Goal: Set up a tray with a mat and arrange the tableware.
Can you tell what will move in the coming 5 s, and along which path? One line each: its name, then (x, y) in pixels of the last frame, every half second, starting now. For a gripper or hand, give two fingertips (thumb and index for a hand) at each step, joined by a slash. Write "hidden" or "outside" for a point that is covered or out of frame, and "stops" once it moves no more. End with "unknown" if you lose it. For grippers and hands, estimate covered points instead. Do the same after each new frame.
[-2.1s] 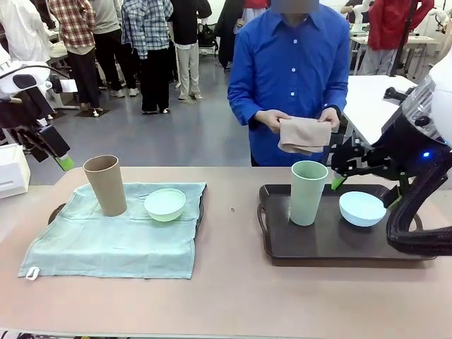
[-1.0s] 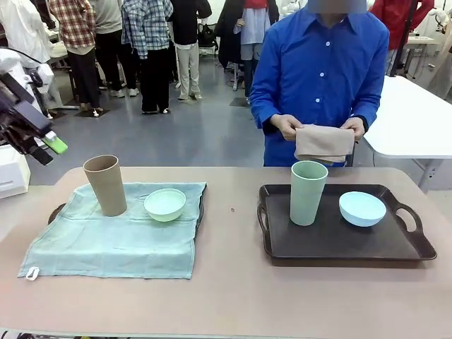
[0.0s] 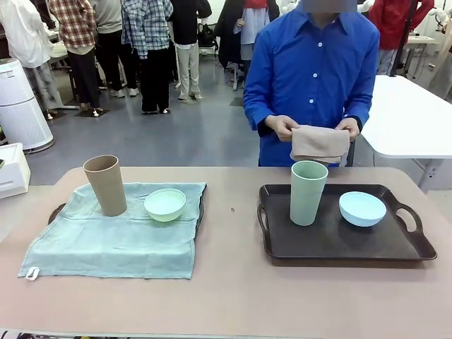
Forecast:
beige cloth mat: (320, 144) (308, 138) (301, 133) (303, 131) (298, 129) (300, 122) (306, 118) (302, 126) (302, 132) (304, 132) (309, 130)
hand on the left: (299, 127)/(292, 133) (292, 118)/(289, 125) (295, 108)/(294, 113) (306, 106)/(302, 111) (308, 105)/(303, 109) (299, 101)/(296, 105) (296, 98)/(294, 103) (302, 98)/(298, 104) (304, 98)/(298, 104) (293, 102)/(291, 109) (281, 105)/(279, 110)
hand on the right: (336, 129)/(345, 134) (323, 125)/(331, 131) (315, 121)/(322, 127) (315, 110)/(321, 115) (310, 107)/(312, 112) (308, 100)/(310, 105) (313, 92)/(313, 98) (309, 97)/(307, 105) (310, 102)/(309, 108) (322, 103)/(321, 109) (339, 104)/(341, 108)
robot's left gripper: outside/(2, 165) (2, 136)/(4, 165) (1, 136)/(3, 166) (1, 136)/(3, 166) (39, 123)/(32, 143) (123, 111)/(107, 106) (169, 163)/(164, 149) (167, 161)/(162, 147) (191, 166)/(190, 150) (241, 178)/(247, 161) (270, 193)/(274, 177)
robot's right gripper: outside outside outside outside outside outside outside/(451, 169) outside/(444, 168) (447, 174)/(408, 161) (429, 175)/(393, 167) (408, 179)/(374, 174)

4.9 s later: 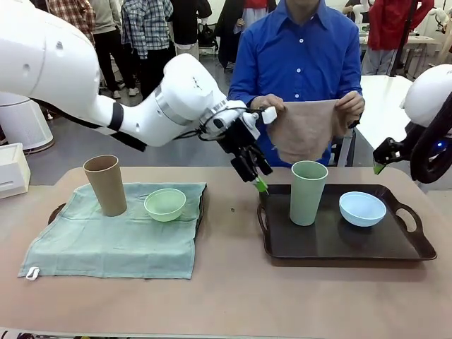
green cup: (308, 193) (308, 193) (308, 193) (308, 193) (309, 193) (309, 192) (310, 191) (313, 191) (315, 192) (313, 186) (319, 168)
light blue bowl: (362, 209) (362, 209) (362, 209) (362, 209) (362, 209) (362, 209) (362, 209) (359, 208) (352, 205) (352, 204) (365, 185)
beige cloth mat: (307, 130) (319, 128) (306, 126) (290, 132) (288, 130) (293, 132) (296, 130) (293, 128) (291, 132) (291, 134) (294, 138)
hand on the left: (283, 103)/(281, 109) (272, 110)/(271, 117) (276, 92)/(276, 96) (296, 93)/(294, 98) (294, 93)/(291, 98) (296, 90)/(292, 96) (295, 86)/(294, 94) (296, 88)/(299, 95) (302, 96)/(303, 99) (295, 93)/(293, 98) (270, 97)/(267, 103)
hand on the right: (337, 104)/(338, 108) (349, 104)/(354, 107) (337, 116)/(341, 120) (306, 103)/(307, 110) (300, 95)/(303, 99) (311, 96)/(315, 100) (311, 94)/(312, 99) (303, 90)/(299, 97) (307, 92)/(300, 99) (300, 93)/(294, 98) (319, 90)/(313, 97)
robot's left gripper: (264, 189)/(270, 173) (281, 196)/(279, 180) (280, 198)/(281, 180) (284, 194)/(286, 171) (297, 202)/(296, 178) (299, 201)/(298, 178) (305, 205)/(303, 184) (316, 207)/(316, 189) (318, 209)/(319, 192) (319, 197)/(319, 194) (325, 184)/(323, 166)
robot's right gripper: (412, 177)/(378, 171) (407, 181)/(374, 176) (406, 182)/(373, 177) (400, 193)/(367, 189) (392, 206)/(360, 203) (384, 206)/(354, 205) (377, 209)/(354, 209) (372, 210)/(359, 209) (366, 208)/(364, 208) (367, 206)/(366, 206) (383, 184)/(382, 184)

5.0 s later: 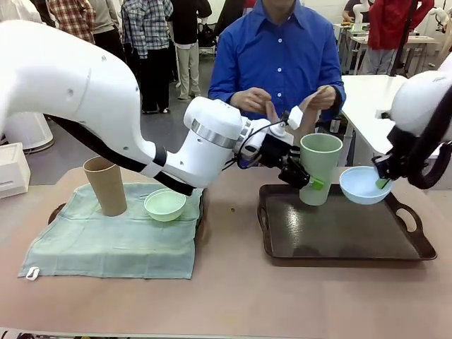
green cup: (319, 168) (329, 142) (329, 139) (330, 139) (330, 139) (330, 139) (329, 140) (326, 142) (313, 166) (311, 181) (315, 190)
light blue bowl: (365, 185) (399, 163) (406, 158) (405, 157) (405, 157) (405, 157) (405, 159) (402, 164) (381, 192) (371, 201) (367, 210)
beige cloth mat: (294, 138) (303, 129) (332, 168) (340, 203) (343, 223) (345, 235) stops
hand on the left: (270, 97)/(267, 103) (246, 104)/(249, 110) (257, 164)/(254, 171) (267, 213)/(267, 223) (261, 205)/(258, 215) (255, 186)/(249, 195) (262, 174)/(256, 178) (264, 154)/(263, 160) (271, 148)/(272, 154) (286, 148)/(285, 154) (283, 146)/(278, 151)
hand on the right: (319, 90)/(313, 97) (363, 79)/(360, 86) (419, 153)/(418, 159) (433, 210)/(435, 218) (416, 203)/(421, 214) (393, 186)/(402, 196) (369, 174)/(377, 178) (326, 150)/(325, 156) (318, 141)/(319, 149) (319, 146)/(323, 152) (313, 146)/(313, 152)
robot's left gripper: (325, 184)/(323, 166) (335, 162)/(334, 138) (333, 163)/(332, 138) (334, 162)/(333, 138) (334, 162)/(333, 138) (334, 162)/(333, 138) (334, 162)/(333, 138) (333, 163)/(332, 139) (314, 188)/(315, 166) (314, 200)/(315, 179) (320, 208)/(321, 188)
robot's right gripper: (383, 184)/(382, 184) (421, 159)/(419, 159) (422, 160)/(420, 160) (422, 159)/(420, 159) (422, 159)/(420, 159) (422, 159)/(420, 159) (422, 159)/(420, 159) (421, 161)/(419, 161) (396, 198)/(394, 198) (384, 202)/(383, 202) (381, 212)/(380, 212)

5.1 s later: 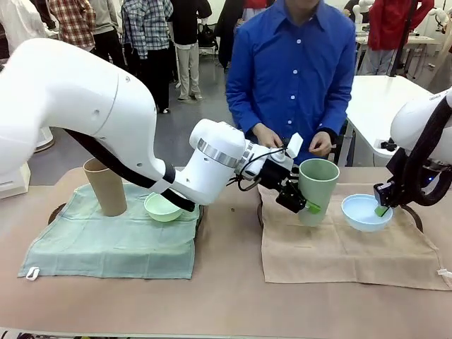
green cup: (316, 191) (314, 198) (312, 198) (307, 200) stops
hand on the left: (281, 145)/(275, 150) (263, 141)/(259, 146) (266, 139)/(260, 143) (269, 141)/(264, 146) (261, 151)/(256, 155) (252, 160)/(247, 164) (246, 163)/(241, 166) (240, 163)/(235, 166) stops
hand on the right: (311, 146)/(310, 151) (287, 142)/(291, 144) (290, 139)/(292, 142) (295, 137)/(295, 141) (300, 149)/(303, 152) (306, 161)/(310, 164) (309, 163)/(314, 166) (312, 163)/(316, 166) stops
robot's left gripper: (320, 210)/(321, 190) (317, 216)/(318, 195) (310, 219)/(308, 201) (283, 207)/(278, 190) (250, 178)/(243, 159) (226, 169)/(211, 150) (230, 170)/(216, 151) (230, 170)/(216, 151) (203, 161)/(188, 145) (140, 146)/(122, 139) (57, 95)/(56, 113)
robot's right gripper: (381, 213)/(379, 213) (390, 217)/(367, 217) (406, 204)/(386, 206) (451, 193)/(416, 198) outside/(427, 199) outside/(448, 181) outside/(448, 181) outside/(447, 181) outside outside outside

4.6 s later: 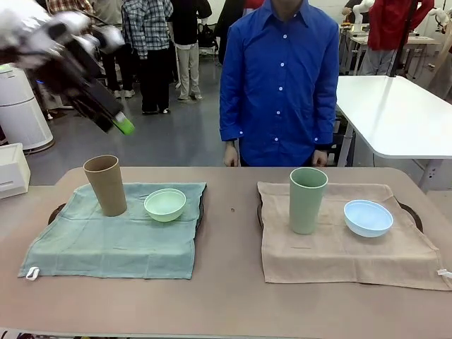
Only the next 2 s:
robot's left gripper: (128, 131)/(111, 129) (47, 101)/(49, 121) (32, 125)/(38, 151) (33, 127)/(37, 151) (33, 130)/(36, 155)

